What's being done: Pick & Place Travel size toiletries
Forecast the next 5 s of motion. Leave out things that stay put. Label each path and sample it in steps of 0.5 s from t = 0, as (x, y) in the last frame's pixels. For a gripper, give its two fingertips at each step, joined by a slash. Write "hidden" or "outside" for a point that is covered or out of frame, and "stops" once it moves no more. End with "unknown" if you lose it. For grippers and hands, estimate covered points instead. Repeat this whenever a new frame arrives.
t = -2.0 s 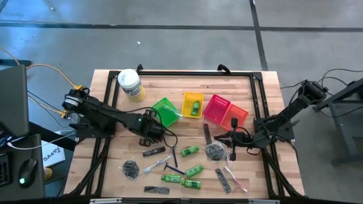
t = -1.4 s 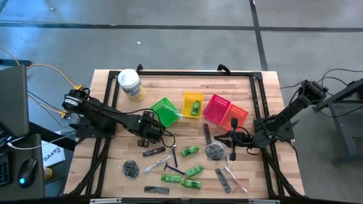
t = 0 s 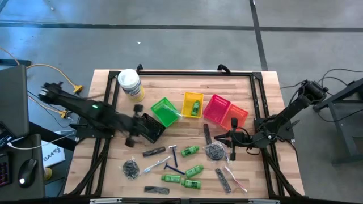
robot's left gripper: (151, 125)/(150, 129) (137, 115)/(137, 115) (139, 128)/(139, 128) (139, 134)/(139, 134) stops
robot's right gripper: (214, 138)/(214, 138) (214, 138)/(214, 138) (214, 138)/(214, 138) (214, 138)/(214, 138) (214, 139)/(214, 139) (212, 155)/(212, 155) (225, 185)/(225, 185) (214, 191)/(216, 189) (215, 192)/(220, 187) (220, 186)/(224, 183) (219, 184)/(224, 180)

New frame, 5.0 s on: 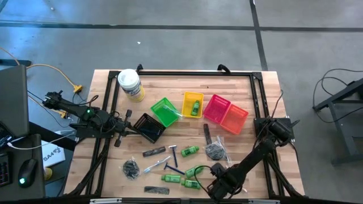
black comb in plastic wrap: hidden hidden hidden hidden hidden hidden hidden (209, 169) (208, 165) (208, 158) (208, 152)
robot's left gripper: (141, 134)/(141, 134) (141, 134)/(141, 134) (141, 134)/(141, 134) (141, 134)/(141, 134) (141, 134)/(141, 134) (141, 134)/(141, 134) (141, 134)/(141, 134) (141, 134)/(141, 134) (141, 134)/(141, 134) (142, 129)/(142, 129) (143, 124)/(143, 124)
robot's right gripper: (219, 184)/(224, 180) (217, 186)/(222, 181) (219, 183)/(225, 178) (221, 184)/(226, 179) (222, 181)/(224, 179) (221, 179)/(222, 177) (220, 177)/(220, 177) (218, 171)/(218, 171) (210, 161)/(210, 161) (208, 157)/(208, 157) (209, 148)/(209, 148)

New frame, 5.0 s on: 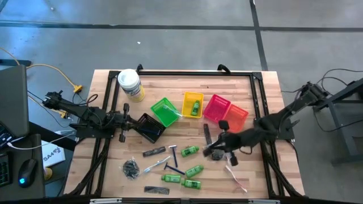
black comb in plastic wrap: (208, 152) (223, 136) (224, 128) (222, 126) (221, 123) (216, 110) (213, 106) (215, 107) (216, 108) hidden hidden
robot's right gripper: (209, 148)/(209, 148) (221, 135)/(221, 135) (222, 126)/(222, 126) (222, 125)/(222, 125) (220, 123)/(220, 123) (222, 107)/(222, 107) (218, 103)/(218, 103) (223, 101)/(223, 101) (218, 105)/(218, 105) (213, 109)/(213, 109) (213, 111)/(212, 110)

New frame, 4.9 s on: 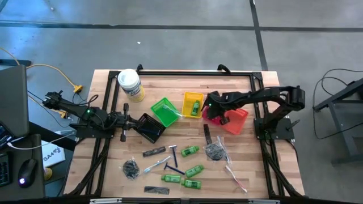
robot's right gripper: (213, 111)/(213, 111) (212, 111)/(210, 105) (210, 113)/(211, 107) (212, 123)/(212, 122) (215, 134)/(215, 134) (216, 135)/(216, 135) (211, 139)/(211, 139) (213, 159)/(213, 158) (222, 162)/(221, 154) (218, 158)/(217, 152) (214, 156)/(214, 154)

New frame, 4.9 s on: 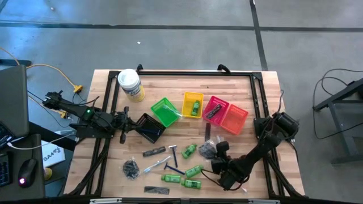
clear bag of black hair ties: (208, 150) (210, 151) (212, 152) (214, 154) (215, 163) (213, 166) (213, 166) (213, 165) (212, 164) (211, 158) (209, 151)
robot's right gripper: (214, 157)/(214, 154) (214, 158)/(214, 158) (213, 157)/(213, 157) (218, 148)/(218, 148) (220, 147)/(220, 147) (213, 172)/(213, 166) (218, 177)/(218, 167) (217, 174)/(217, 167) (218, 168)/(218, 168) (215, 162)/(215, 162) (218, 154)/(218, 154)

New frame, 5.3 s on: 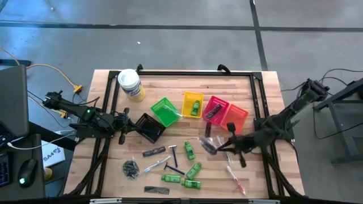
clear bag of black hair ties: (208, 147) (216, 138) (222, 129) (222, 125) (220, 121) (217, 118) (220, 119) (224, 121) (228, 123) (231, 122) hidden
robot's right gripper: (217, 151)/(217, 151) (225, 142)/(225, 142) (229, 136)/(229, 136) (228, 130)/(228, 129) (223, 126)/(223, 125) (224, 126)/(224, 126) (229, 122)/(229, 122) (229, 128)/(229, 128) (232, 130)/(232, 130) (236, 126)/(236, 126) (235, 121)/(235, 120)

